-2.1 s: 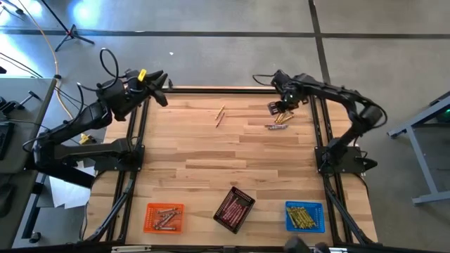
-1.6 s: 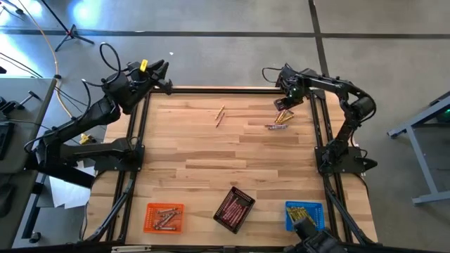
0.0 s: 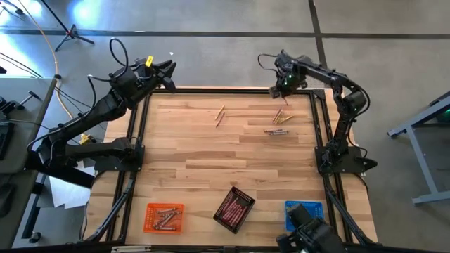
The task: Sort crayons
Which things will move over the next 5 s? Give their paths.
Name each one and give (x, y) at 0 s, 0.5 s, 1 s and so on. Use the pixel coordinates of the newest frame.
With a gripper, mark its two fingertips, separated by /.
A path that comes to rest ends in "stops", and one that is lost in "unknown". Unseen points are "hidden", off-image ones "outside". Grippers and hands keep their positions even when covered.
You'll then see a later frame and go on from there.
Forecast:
pink crayon: (284, 99) hidden (254, 176) hidden (231, 209) stops
robot's left gripper: (172, 61)/(175, 62) (173, 63)/(176, 65) (179, 71)/(181, 73) (183, 83)/(185, 85) (189, 101)/(189, 103) (189, 102)/(189, 104) (189, 99)/(189, 102) (183, 92)/(184, 95) (177, 78)/(179, 81) (174, 72)/(176, 74) (173, 69)/(176, 71)
robot's right gripper: (282, 98)/(283, 98) (260, 124)/(261, 124) (252, 171)/(252, 170) (237, 200)/(237, 200) (234, 207)/(235, 205) (254, 183)/(257, 179) (270, 142)/(273, 138) (279, 145)/(281, 141) (274, 139)/(275, 135) (278, 138)/(279, 135) (279, 141)/(280, 138)

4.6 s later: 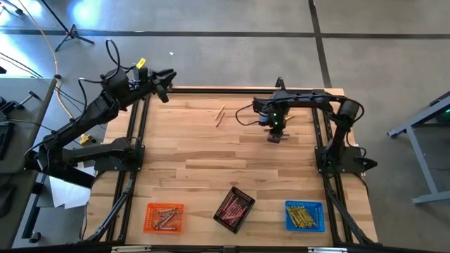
silver crayon: (279, 138) (279, 138) (278, 139) (265, 132) (223, 138) (200, 161) (183, 187) (165, 213) stops
robot's left gripper: (173, 70)/(176, 72) (173, 69)/(176, 71) (173, 69)/(176, 71) (173, 69)/(175, 71) (179, 74)/(181, 76) (178, 72)/(180, 74) (182, 72)/(183, 72) (180, 69)/(178, 70) (180, 70)/(179, 71) (183, 80)/(181, 82) (178, 83)/(177, 86)
robot's right gripper: (278, 138)/(279, 134) (278, 142)/(280, 138) (278, 140)/(278, 140) (269, 138)/(269, 138) (220, 136)/(220, 136) (196, 172)/(196, 172) (180, 203)/(180, 203) (166, 213)/(166, 211) (171, 215)/(172, 213) (216, 169)/(217, 168) (263, 138)/(264, 137)

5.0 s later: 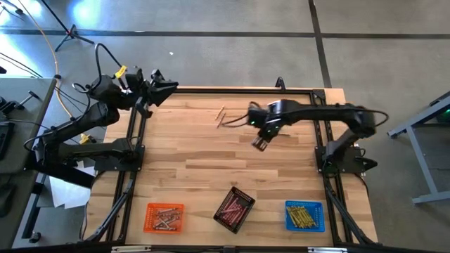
silver crayon: (281, 134) (281, 134) (281, 134) (280, 134) (276, 131) (279, 127) (267, 129) (221, 141) (188, 172) (168, 168) (165, 143)
robot's left gripper: (178, 83)/(177, 86) (177, 76)/(177, 80) (173, 66)/(175, 69) (172, 64)/(174, 67) (173, 64)/(174, 68) (175, 66)/(177, 70) (171, 67)/(173, 70) (166, 68)/(168, 72) (171, 69)/(171, 72) (169, 71)/(168, 73) (162, 114)/(164, 117)
robot's right gripper: (263, 138)/(264, 137) (278, 139)/(282, 134) (281, 133)/(285, 128) (280, 137)/(284, 132) (279, 137)/(282, 133) (280, 137)/(281, 135) (273, 141)/(273, 141) (218, 136)/(218, 135) (178, 173)/(178, 173) (166, 190)/(166, 190) (214, 171)/(214, 169)

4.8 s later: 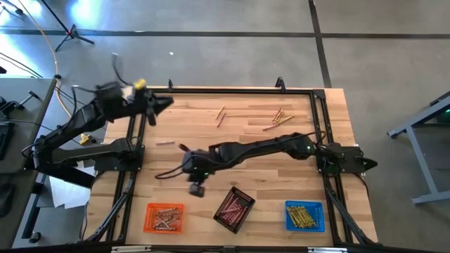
silver crayon: (165, 143) hidden hidden hidden hidden hidden hidden (163, 105) stops
orange basket: (164, 218) (164, 218) (164, 218) (164, 218) (164, 218) (164, 218) (164, 218) (164, 218) (157, 217) (149, 217) (142, 216)
robot's left gripper: (174, 96)/(175, 99) (156, 126)/(158, 129) (162, 116)/(164, 121) (161, 105)/(164, 109) (162, 106)/(164, 110) (167, 97)/(170, 101) (163, 98)/(166, 102) (158, 101)/(160, 105) (156, 100)/(159, 104) (166, 99)/(168, 103) (163, 106)/(165, 109)
robot's right gripper: (188, 181)/(188, 180) (227, 154)/(228, 148) (230, 131)/(232, 125) (232, 123)/(234, 118) (236, 124)/(238, 119) (242, 120)/(243, 114) (243, 116)/(244, 110) stops

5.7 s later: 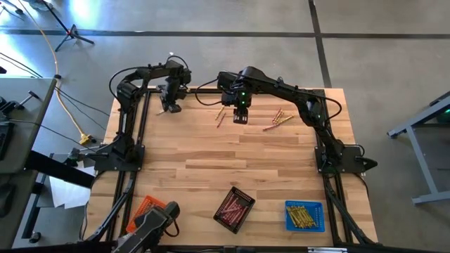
silver crayon: (164, 111) (167, 114) (172, 106) (182, 116) hidden hidden hidden hidden (164, 223) stops
robot's left gripper: (164, 111)/(164, 111) (167, 114)/(167, 114) (173, 106)/(173, 106) (181, 116)/(181, 116) (163, 159)/(163, 159) (154, 217)/(154, 217) (155, 217)/(158, 219) (179, 184)/(182, 187) (173, 133)/(177, 136) (162, 106)/(166, 108) (152, 95)/(156, 98)
robot's right gripper: (240, 116)/(241, 111) (240, 116)/(241, 111) (241, 116)/(242, 111) (241, 115)/(242, 110) (243, 118)/(244, 112) (240, 126)/(240, 121) (239, 128)/(240, 123) (227, 125)/(227, 119) (225, 123)/(227, 118) (219, 114)/(224, 114) (222, 120)/(228, 120)

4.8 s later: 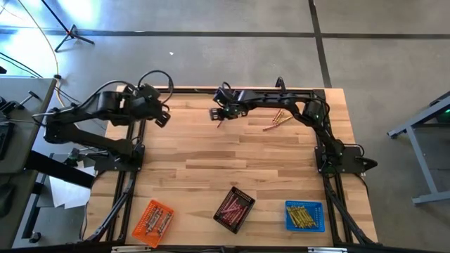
pink crayon: (221, 120) (221, 120) (221, 120) (221, 120) hidden (234, 120) (234, 129) (235, 153) (236, 182) (236, 205) (233, 209)
robot's left gripper: (157, 98)/(161, 101) (145, 93)/(149, 95) (141, 92)/(144, 95) (138, 92)/(142, 95) (138, 92)/(142, 94) (138, 92)/(142, 94) (139, 92)/(143, 94) (170, 98)/(173, 101) (195, 120)/(198, 123) (199, 128)/(202, 131) (200, 122)/(203, 124)
robot's right gripper: (220, 118)/(225, 118) (222, 119)/(227, 119) (220, 121)/(225, 121) (228, 120)/(233, 119) (234, 122)/(239, 120) (240, 120)/(240, 120) (237, 129)/(237, 129) (256, 170)/(256, 170) (247, 203)/(247, 203) (245, 200)/(245, 200) (245, 202)/(246, 197)

